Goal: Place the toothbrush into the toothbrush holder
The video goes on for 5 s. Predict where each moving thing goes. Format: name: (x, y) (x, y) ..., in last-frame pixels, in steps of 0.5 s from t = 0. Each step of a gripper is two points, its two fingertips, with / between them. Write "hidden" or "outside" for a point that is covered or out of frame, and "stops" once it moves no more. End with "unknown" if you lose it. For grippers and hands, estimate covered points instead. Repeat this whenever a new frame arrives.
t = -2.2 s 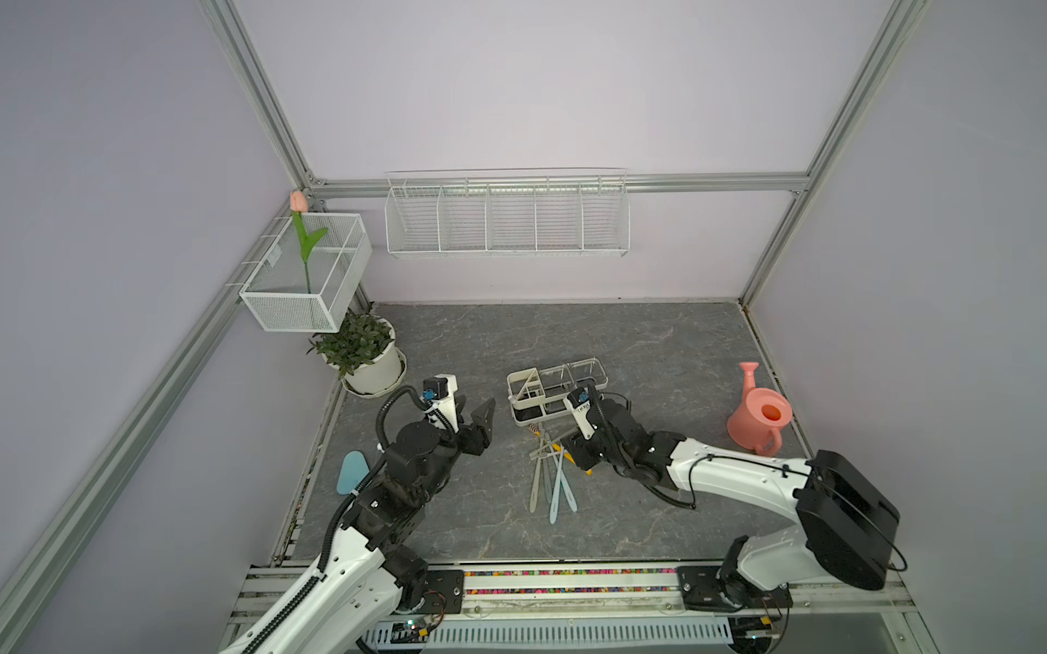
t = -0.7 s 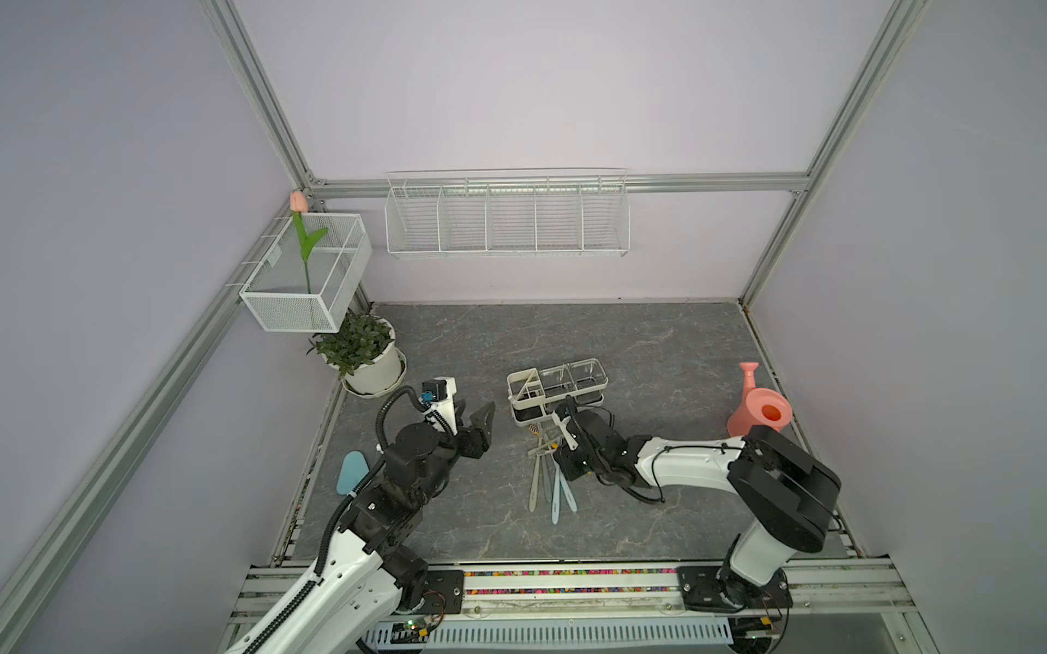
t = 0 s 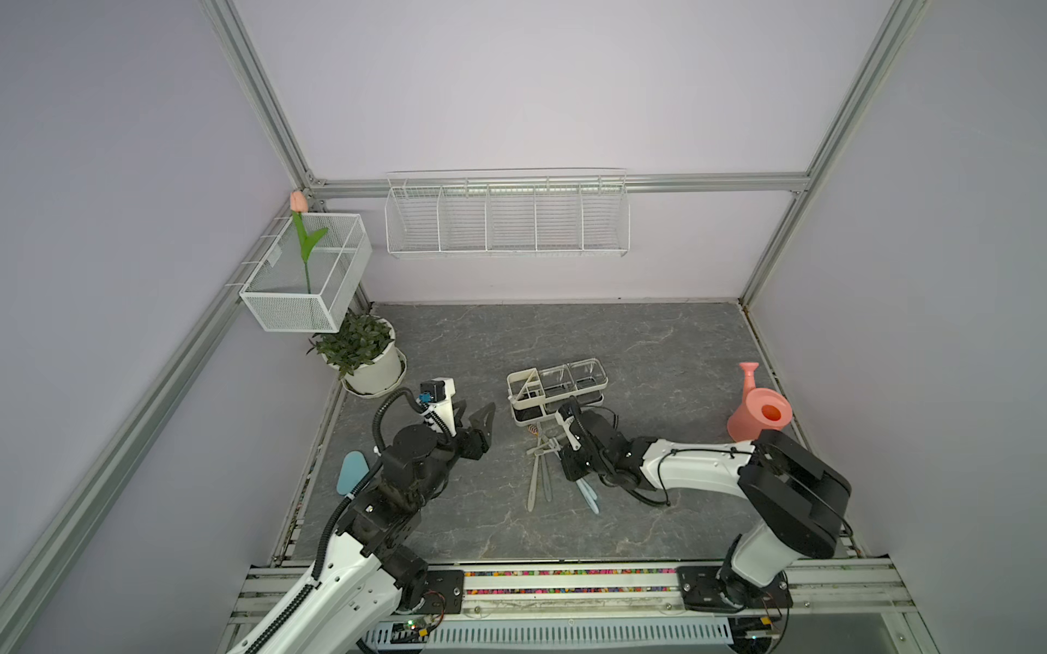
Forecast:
light blue toothbrush: (576, 476) (576, 473) (582, 466) (589, 448) (587, 427) (578, 419) (573, 412) stops
robot's left gripper: (466, 402)/(493, 405) (466, 404)/(493, 406) (472, 405)/(499, 408) (507, 418)/(528, 428) (535, 429)/(553, 440) (554, 415)/(573, 426) (567, 406)/(585, 416) (570, 404)/(579, 409) (576, 403)/(580, 406) stops
robot's right gripper: (560, 454)/(562, 453) (561, 448)/(562, 447) (566, 442)/(568, 441) (579, 419)/(581, 419) (573, 394)/(575, 394) (564, 390)/(565, 390) (563, 383)/(564, 382) (565, 380)/(566, 379) (566, 378)/(571, 376) (564, 381)/(571, 378) (567, 389)/(577, 384)

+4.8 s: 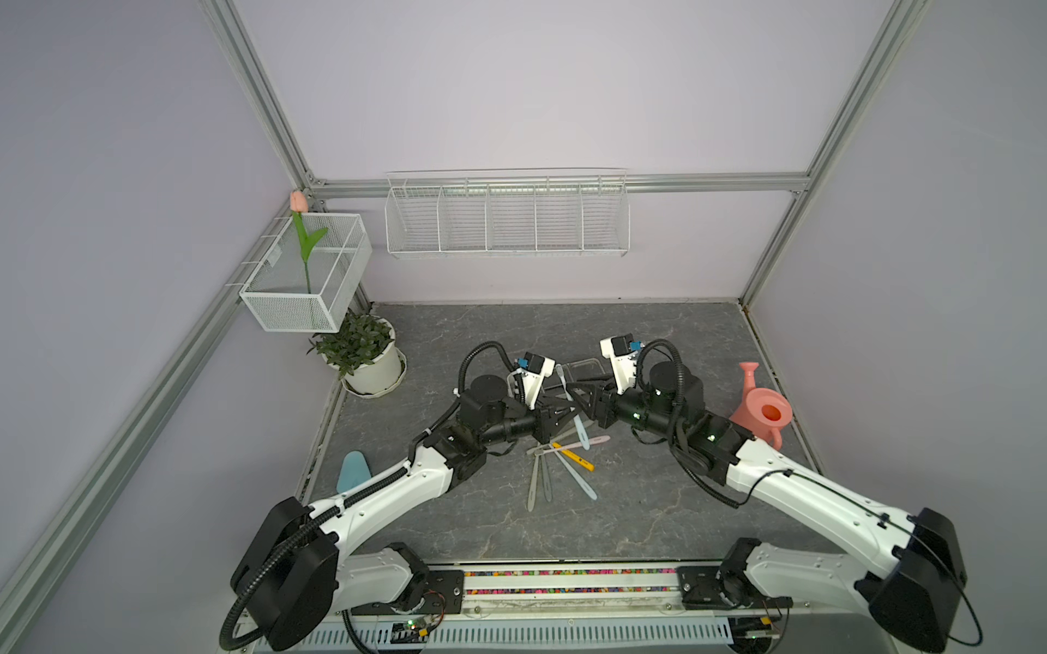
light blue toothbrush: (574, 409) (577, 411) (578, 414) (576, 415) (582, 411) (596, 402) (607, 395) (610, 381) (581, 353) (561, 321) (545, 323)
robot's left gripper: (578, 406)/(581, 408) (582, 409)/(584, 411) (583, 414)/(585, 415) (579, 414)/(582, 417) (559, 403)/(573, 411) (533, 353)/(556, 354) (501, 348)/(526, 345) (469, 352)/(496, 347) (473, 355)/(499, 351) (471, 352)/(499, 349) (460, 361)/(488, 359)
robot's right gripper: (567, 386)/(577, 381) (565, 394)/(575, 387) (563, 386)/(566, 384) (565, 386)/(566, 385) (572, 380)/(574, 379) (587, 368)/(589, 367) (602, 362)/(604, 361) (605, 349)/(607, 348) (574, 322)/(576, 322) (550, 291)/(552, 290) (535, 295)/(537, 294)

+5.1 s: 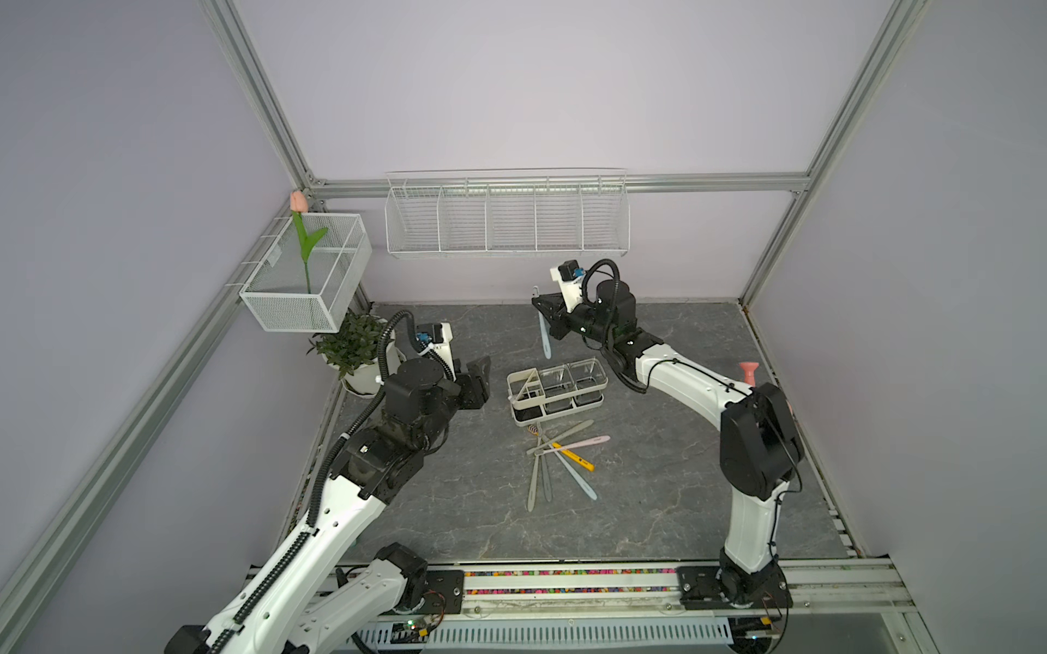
light blue toothbrush: (543, 324) (523, 329) (520, 345) (520, 356) (522, 365) stops
robot's right gripper: (532, 299)/(534, 298) (515, 305)/(517, 304) (510, 322)/(512, 321) (511, 336)/(512, 335) (511, 345)/(513, 344) stops

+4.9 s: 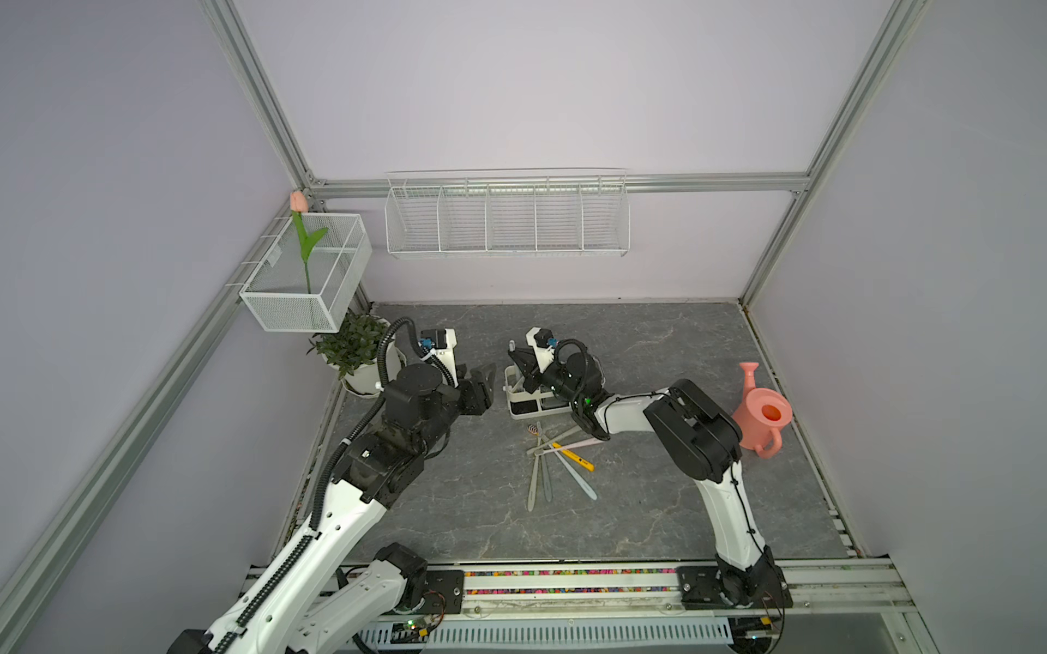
robot's left gripper: (466, 367)/(494, 366) (466, 369)/(493, 368) (467, 369)/(495, 368) (466, 369)/(495, 368) (461, 398)/(490, 398) (473, 434)/(500, 432) stops
robot's right gripper: (509, 351)/(510, 349) (508, 351)/(509, 350) (505, 359)/(516, 349) (515, 352)/(529, 340) (565, 329)/(588, 321) (593, 394)/(616, 386) (588, 451)/(605, 442) (567, 457)/(581, 444) (560, 454)/(572, 439) stops

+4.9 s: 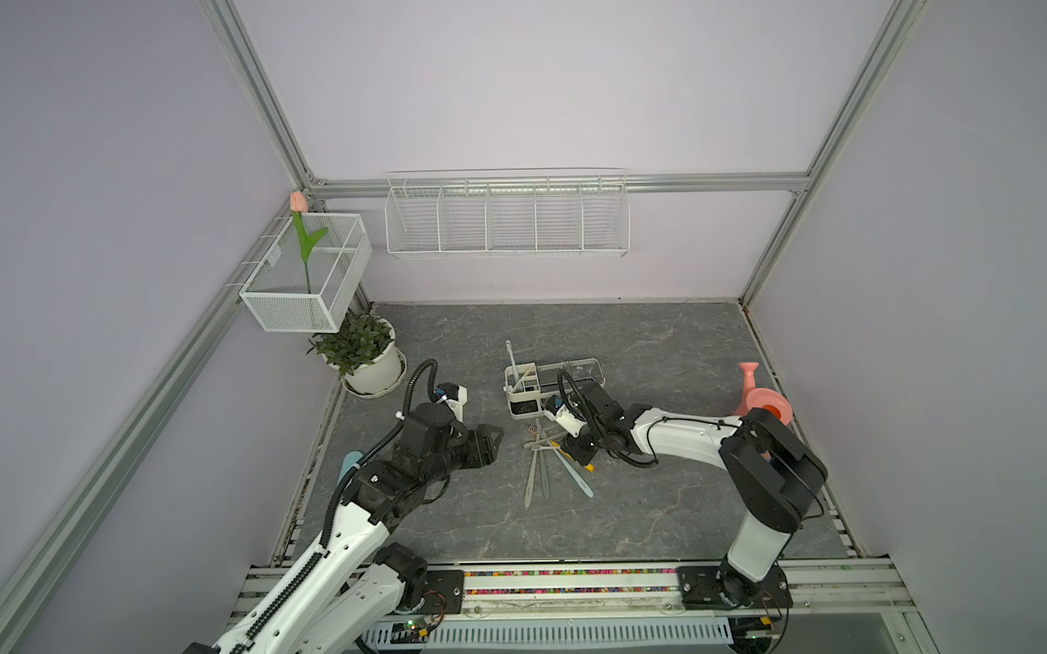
pink toothbrush: (571, 448) (573, 452) (575, 454) (576, 444) (574, 435) (567, 430) (556, 424) (552, 423) (549, 421) (543, 416) (542, 415)
robot's left gripper: (475, 435)/(502, 432) (472, 435)/(499, 433) (471, 437)/(499, 434) (484, 433)/(509, 430) (515, 423)/(535, 421) (529, 407)/(550, 404) (537, 400)/(548, 398) (545, 399)/(548, 398) (544, 397)/(547, 397) stops
robot's right gripper: (563, 449)/(569, 441) (565, 453)/(570, 446) (568, 453)/(570, 450) (572, 444)/(574, 441) (565, 431)/(567, 429) (555, 426)/(557, 423) (545, 422)/(547, 419) (544, 421)/(545, 419) (541, 419)/(542, 417) (533, 410)/(535, 409) (533, 409)/(534, 407)

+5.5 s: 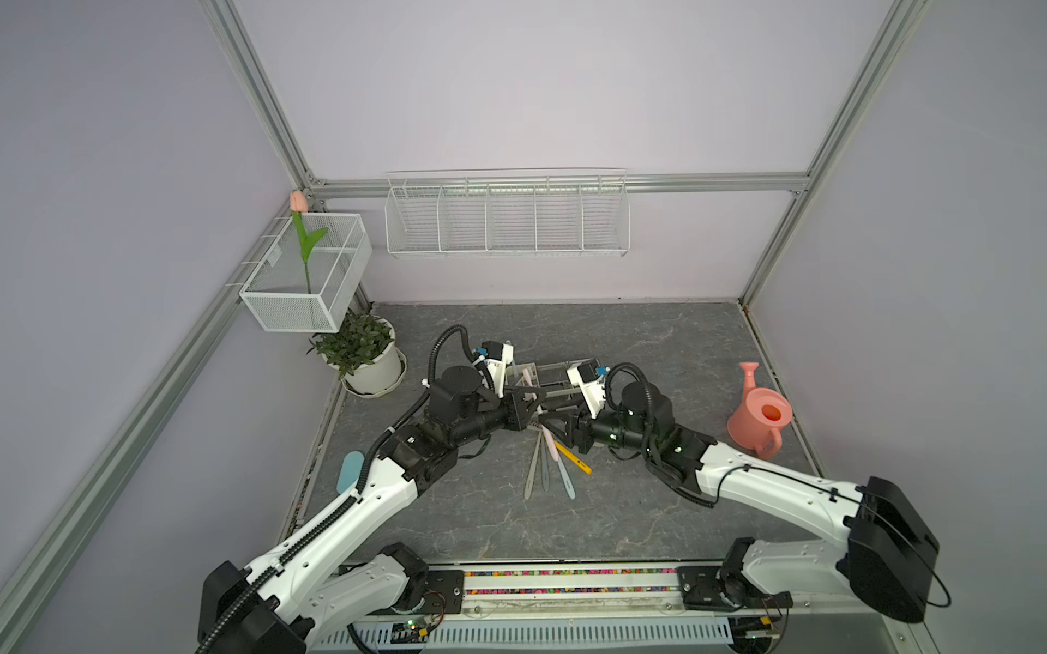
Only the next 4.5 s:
pink toothbrush: (542, 415) (536, 398) (533, 372) (530, 349) (526, 354) (523, 355) (519, 356) (514, 360) stops
robot's left gripper: (541, 392)/(544, 392) (536, 378)/(539, 378) (530, 362)/(533, 363) (531, 326)/(535, 327) (524, 337)/(527, 338) (522, 333)/(525, 334) (520, 330)/(523, 331) (507, 331)/(510, 332) (508, 332)/(511, 332) (514, 339)/(517, 339)
robot's right gripper: (539, 417)/(548, 409) (564, 417)/(581, 406) (602, 414)/(627, 406) (616, 406)/(648, 403) (621, 428)/(651, 425) (616, 437)/(645, 435) (616, 437)/(644, 434) stops

